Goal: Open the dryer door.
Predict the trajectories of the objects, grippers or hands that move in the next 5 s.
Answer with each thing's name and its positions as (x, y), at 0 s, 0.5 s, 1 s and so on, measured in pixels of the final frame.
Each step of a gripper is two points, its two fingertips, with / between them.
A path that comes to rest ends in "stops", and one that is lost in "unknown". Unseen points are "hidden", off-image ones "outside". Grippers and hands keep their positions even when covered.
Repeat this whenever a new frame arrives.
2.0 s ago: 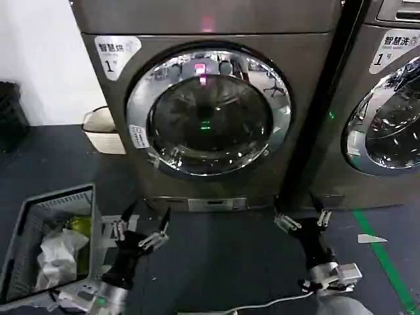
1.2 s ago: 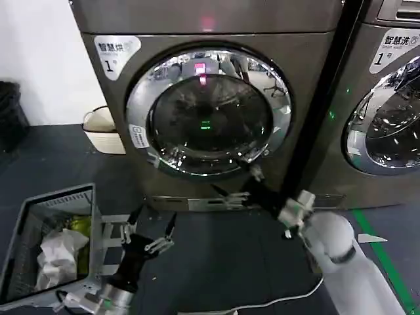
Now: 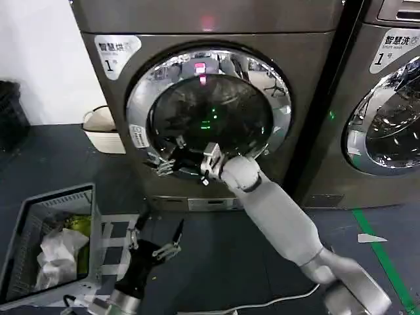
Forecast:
round chrome-rimmed dryer door: (209, 113) (209, 113) (209, 113) (207, 123) (209, 135) (216, 146) (222, 158) (225, 161) (228, 163) (260, 174) (303, 184)
left gripper: (150, 210)/(183, 219) (150, 211)/(184, 220) (150, 210)/(182, 221) (124, 204)/(157, 210) (89, 196)/(122, 199) (81, 184)/(112, 187) (73, 171)/(102, 175) (120, 165)/(147, 181) (174, 163)/(193, 189) (216, 172)/(234, 203) (254, 184)/(274, 217)
right gripper: (142, 162)/(162, 137) (136, 161)/(154, 133) (127, 161)/(148, 133) (130, 187)/(148, 151) (147, 216)/(156, 173) (170, 241)/(173, 194) (193, 267)/(191, 216) (246, 239)/(246, 196) (321, 202)/(329, 169) outside outside

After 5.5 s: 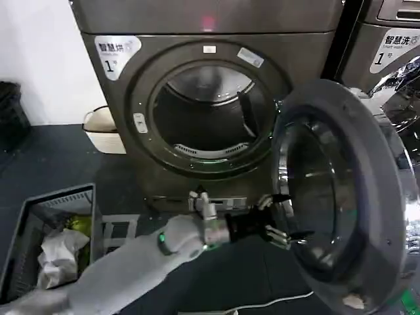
round chrome-rimmed dryer door: (345, 194) (365, 181) (374, 163) (374, 150) (370, 141) (371, 144) stops
left gripper: (292, 196)/(314, 232) (332, 189)/(352, 226) (360, 180)/(381, 215) (364, 165)/(388, 196) (345, 154)/(369, 180) (358, 146)/(382, 177) (367, 163)/(389, 203) (287, 177)/(303, 215) (194, 186)/(204, 221) (125, 208)/(130, 244) (77, 219)/(77, 257)

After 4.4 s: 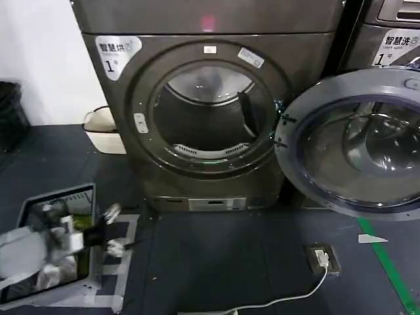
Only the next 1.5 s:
left gripper: (136, 205)/(143, 242) (80, 219)/(80, 256) (66, 223)/(63, 259) (58, 225)/(52, 261)

